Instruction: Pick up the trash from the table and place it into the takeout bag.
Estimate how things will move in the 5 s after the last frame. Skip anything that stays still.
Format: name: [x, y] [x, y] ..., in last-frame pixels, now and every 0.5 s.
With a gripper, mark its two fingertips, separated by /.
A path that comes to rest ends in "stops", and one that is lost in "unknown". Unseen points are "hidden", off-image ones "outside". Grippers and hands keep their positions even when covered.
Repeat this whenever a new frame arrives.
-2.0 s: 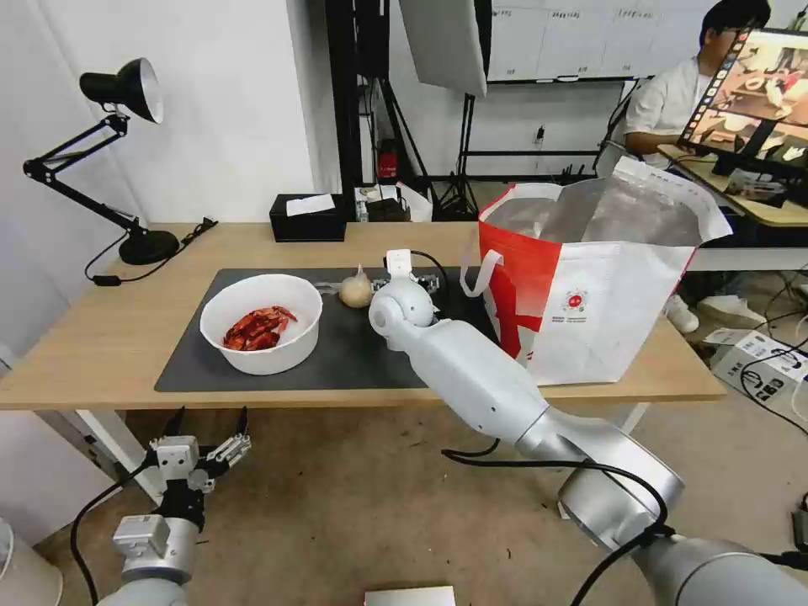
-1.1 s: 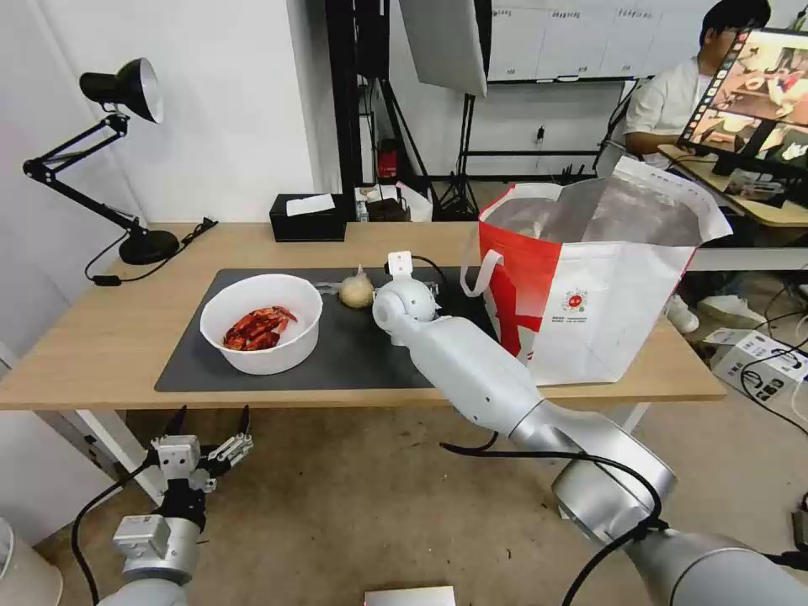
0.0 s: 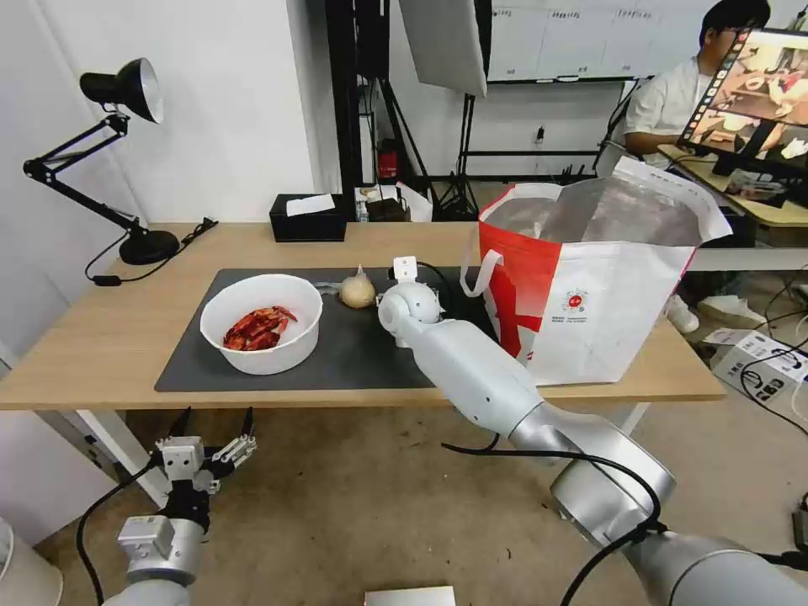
crumpled white tissue: hidden hidden hidden hidden [418, 231] [440, 186] [478, 158] [540, 162] [582, 164] hidden hidden
robot's right gripper: [430, 294]/[389, 298] [416, 296]/[396, 297] [409, 299]/[409, 299] [415, 276]/[415, 276] [417, 234]/[417, 234] [440, 188]/[439, 188] [474, 159]/[474, 159] [568, 142]/[567, 142] [592, 173]/[576, 174] [605, 186]/[552, 186] [554, 178]/[489, 180]

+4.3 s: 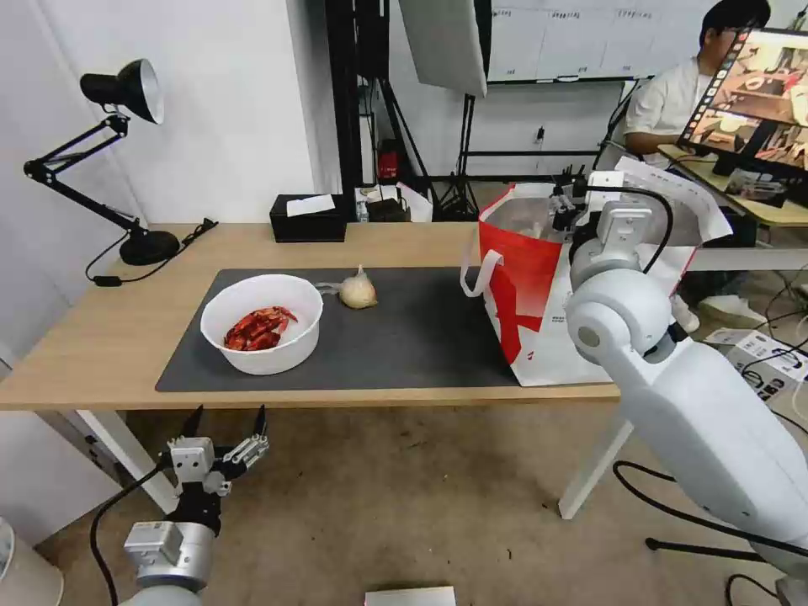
robot's right gripper: [600, 185]/[560, 185] [579, 171]/[513, 169] [545, 252]/[483, 265] [576, 310]/[515, 322] [554, 387]/[498, 397] [550, 397]/[494, 408] [548, 402]/[492, 413] [494, 345]/[438, 371] [437, 296]/[382, 319] [395, 252]/[342, 267] [380, 239]/[333, 249]

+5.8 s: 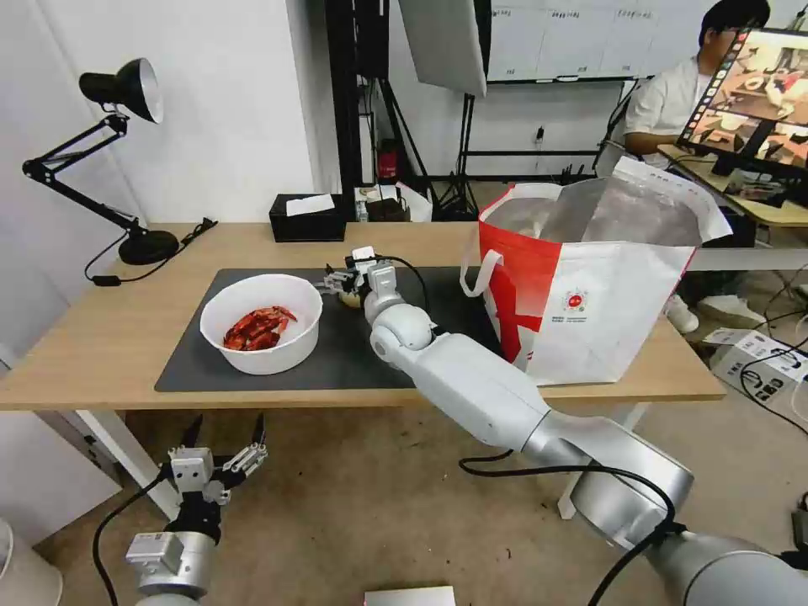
beige food in clear plastic bag: [356, 292] [356, 292] [353, 289] [355, 289] [360, 287] [370, 272] [381, 258] [406, 226] [445, 177] [485, 168] [524, 186]
robot's right gripper: [373, 255]/[329, 265] [366, 270]/[324, 282] [376, 283]/[336, 294] [384, 284]/[344, 295] [377, 282]/[350, 289] [367, 286]/[362, 287] [376, 261]/[373, 261] [389, 235]/[386, 236] [431, 180]/[427, 181] [535, 171]/[531, 171] [549, 192]/[536, 191]

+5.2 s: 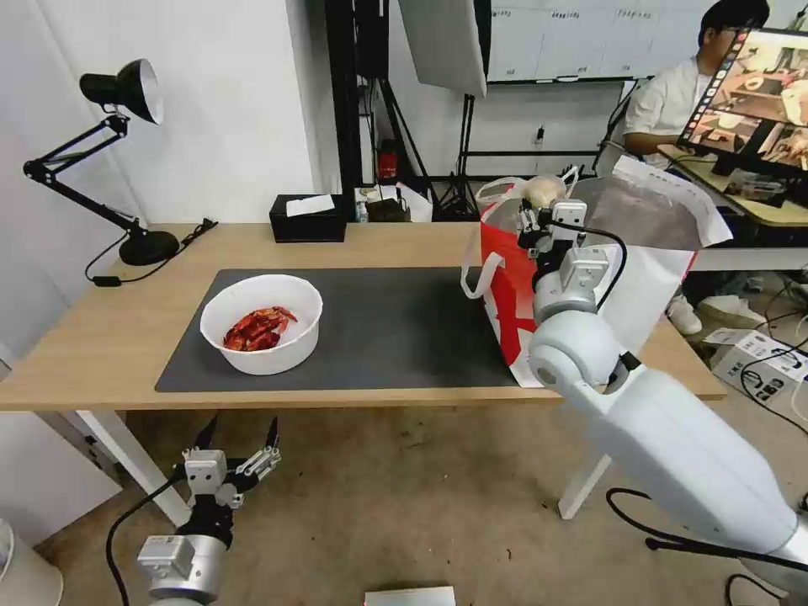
robot's left gripper: [215, 421]/[277, 420] [214, 419]/[276, 418] [216, 419]/[278, 419] [213, 417]/[276, 416] [213, 415]/[276, 414] [217, 415]/[279, 413] [218, 416]/[280, 415] [220, 417]/[282, 416] [187, 354]/[251, 353] [177, 281]/[236, 284] [183, 316]/[234, 312]
robot's right gripper: [555, 195]/[529, 193] [580, 195]/[519, 193] [583, 200]/[518, 199] [581, 181]/[514, 179] [537, 223]/[476, 235] [533, 311]/[477, 331] [535, 388]/[481, 402] [529, 412]/[475, 422] stops

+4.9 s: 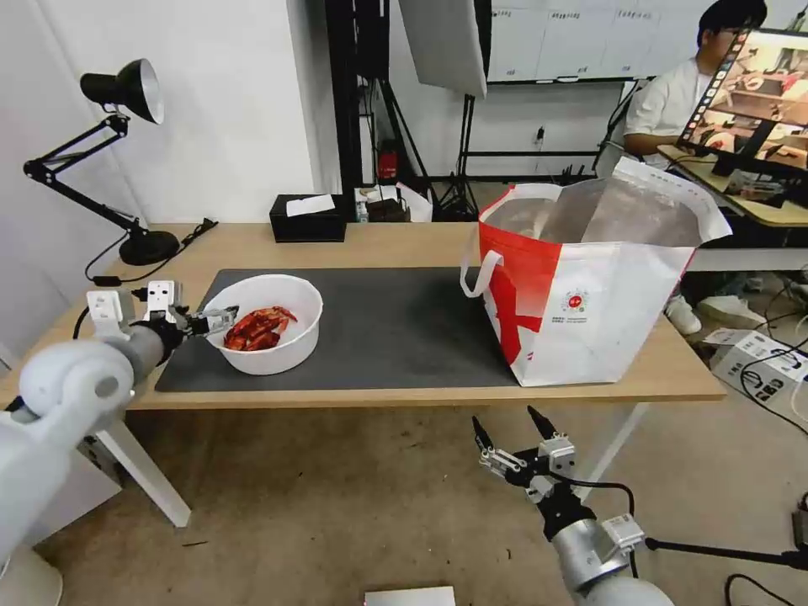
white bowl of crayfish shells: [261, 323] [261, 323] [261, 323] [271, 316] [282, 309] [292, 302] [358, 248] [419, 198] [471, 161] [559, 147] [575, 170]
robot's left gripper: [185, 311]/[237, 308] [178, 329]/[226, 315] [195, 331]/[238, 316] [212, 328]/[231, 322] [227, 326]/[228, 326] [246, 292]/[246, 292] [314, 208]/[314, 208] [365, 183]/[365, 183] [401, 146]/[401, 146] [501, 127]/[501, 127] [522, 145]/[522, 145]

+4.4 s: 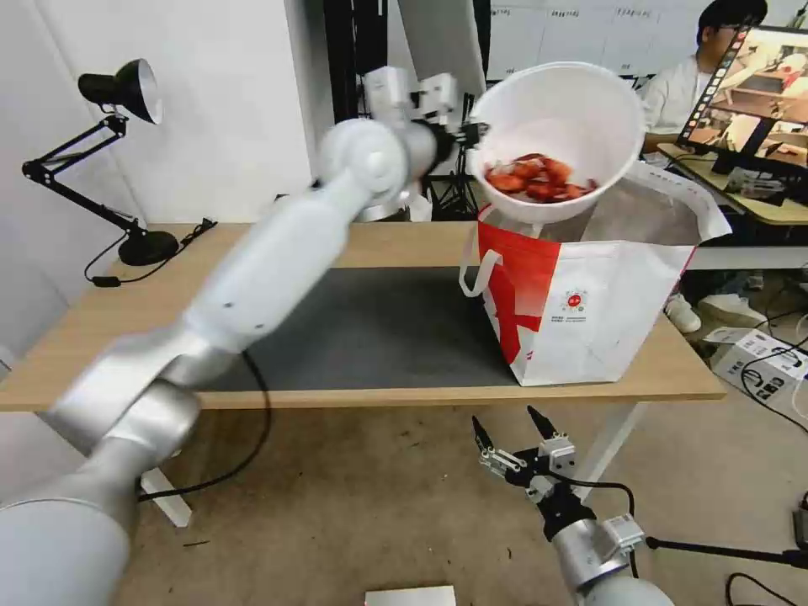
white bowl of crayfish shells: [555, 143] [572, 165] [588, 188] [589, 215] [579, 242] [564, 255] [555, 263] stops
robot's left gripper: [483, 127]/[483, 126] [522, 140]/[523, 140] [525, 159]/[525, 159] [532, 182]/[532, 182] [533, 202]/[546, 205] [519, 203]/[562, 212] [467, 186]/[521, 194] [371, 225]/[420, 229] [285, 269]/[336, 272] [191, 312]/[252, 313] [164, 397]/[228, 394]

